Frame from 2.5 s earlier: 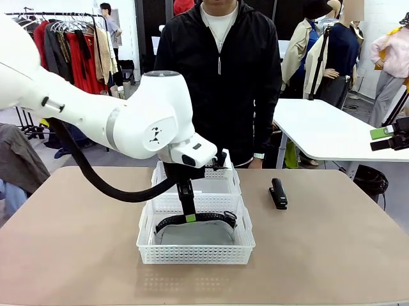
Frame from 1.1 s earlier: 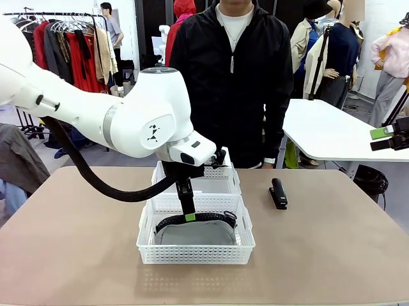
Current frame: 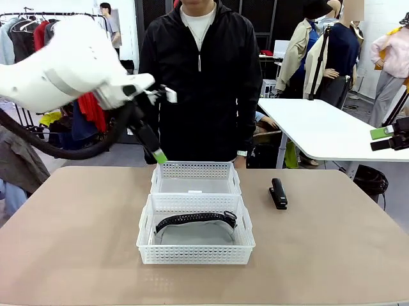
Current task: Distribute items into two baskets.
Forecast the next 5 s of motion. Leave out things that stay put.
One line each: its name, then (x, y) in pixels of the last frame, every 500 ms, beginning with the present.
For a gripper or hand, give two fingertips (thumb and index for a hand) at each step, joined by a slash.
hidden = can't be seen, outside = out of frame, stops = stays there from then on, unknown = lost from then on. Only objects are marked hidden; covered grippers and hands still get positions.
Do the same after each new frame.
hand on the right: (233, 175)/(237, 182) (240, 175)/(243, 182) (243, 176)/(246, 183) (244, 175)/(247, 182) (241, 157)/(240, 166) (246, 148)/(254, 160) (253, 151)/(273, 167) (252, 151)/(271, 167) stops
robot's left gripper: (166, 165)/(158, 156) (129, 139)/(123, 139) (86, 127)/(82, 133) (59, 119)/(59, 126) (47, 117)/(49, 125) stops
robot's right gripper: (371, 148)/(371, 135) (371, 148)/(371, 135) (371, 148)/(371, 135) (371, 148)/(371, 135) (371, 148)/(371, 135) (371, 148)/(371, 135) (371, 148)/(371, 135) (371, 148)/(371, 135) (362, 150)/(361, 138) (335, 155)/(326, 143) (319, 156)/(306, 147)

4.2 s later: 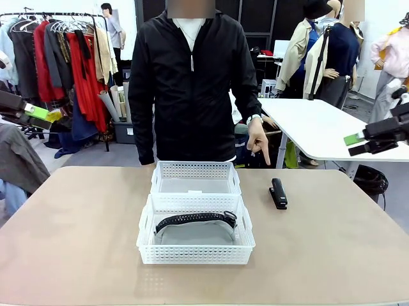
robot's right gripper: (350, 153)/(346, 141) (326, 157)/(316, 146) (314, 155)/(300, 146) (303, 157)/(285, 149) (301, 165)/(280, 158) (301, 169)/(277, 163) (300, 172)/(275, 168) (297, 178)/(272, 176) (293, 185)/(269, 183) (288, 196)/(265, 195) (287, 199)/(263, 197)

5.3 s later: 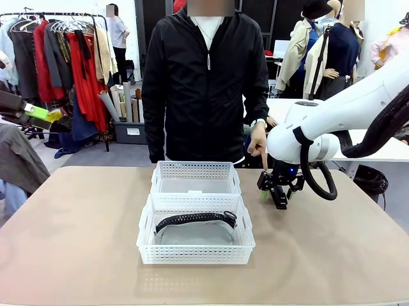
black stapler: (278, 194) (278, 194) (279, 194) (280, 193) (280, 193) (282, 186) (292, 167) (303, 153) (320, 149) (327, 150) (328, 150)
hand on the right: (249, 152)/(266, 170) (249, 152)/(266, 170) (245, 154)/(255, 169) (243, 165)/(248, 176) (240, 173)/(243, 181) (238, 174)/(242, 181) (240, 174)/(243, 182) (240, 175)/(243, 182) (238, 175)/(242, 182) stops
robot's right gripper: (288, 199)/(264, 197) (288, 199)/(264, 197) (291, 199)/(270, 199) (284, 199)/(275, 199) (283, 198)/(275, 198) (284, 196)/(276, 196) (300, 171)/(291, 172) (308, 157)/(301, 158) (326, 153)/(320, 156) (334, 154)/(329, 157) (334, 155)/(329, 158)

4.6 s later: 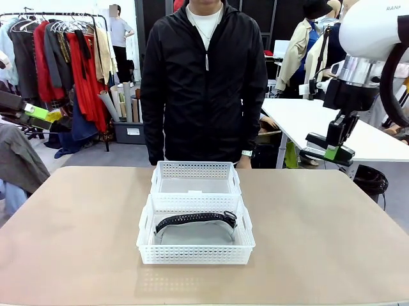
black stapler: (328, 150) (327, 150) (327, 150) (327, 150) (321, 149) (314, 149) (306, 149) (285, 145) (266, 144) (252, 149) (237, 153)
hand on the left: outside outside (201, 136)/(196, 150) (198, 133)/(188, 154) (197, 133)/(186, 154) (196, 133)/(186, 153) (196, 133)/(186, 153) (195, 132)/(186, 152) (197, 133)/(187, 152) (198, 134)/(188, 155) (198, 136)/(187, 156)
robot's right gripper: (334, 154)/(329, 157) (334, 155)/(329, 158) (334, 155)/(329, 158) (334, 155)/(329, 158) (334, 155)/(329, 158) (333, 156)/(328, 159) (313, 153)/(309, 156) (293, 146)/(289, 150) (269, 148)/(266, 152) (257, 152)/(255, 156) (240, 155)/(238, 160)

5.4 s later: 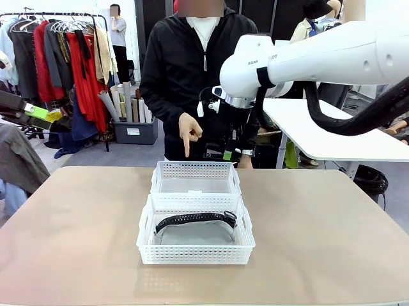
black stapler: (223, 152) (214, 159) (204, 166) (201, 172) (199, 178) (197, 184) (197, 187) stops
robot's right gripper: (227, 154)/(227, 159) (215, 159)/(215, 164) (208, 166)/(209, 171) (202, 176)/(203, 181) (201, 183)/(201, 188) (200, 187)/(201, 192) (201, 183)/(201, 191) (204, 168)/(204, 179) (207, 163)/(205, 174) stops

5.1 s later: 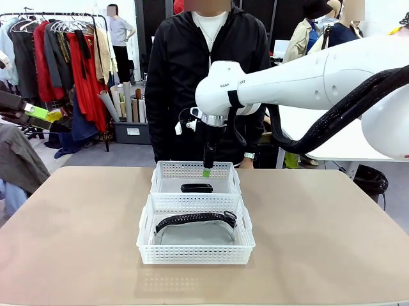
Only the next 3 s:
robot's right gripper: (207, 165)/(205, 176) (207, 165)/(206, 176) (228, 149)/(222, 156) (264, 139)/(257, 140) (308, 138)/(307, 132) (329, 139)/(333, 130) (349, 135)/(355, 124)

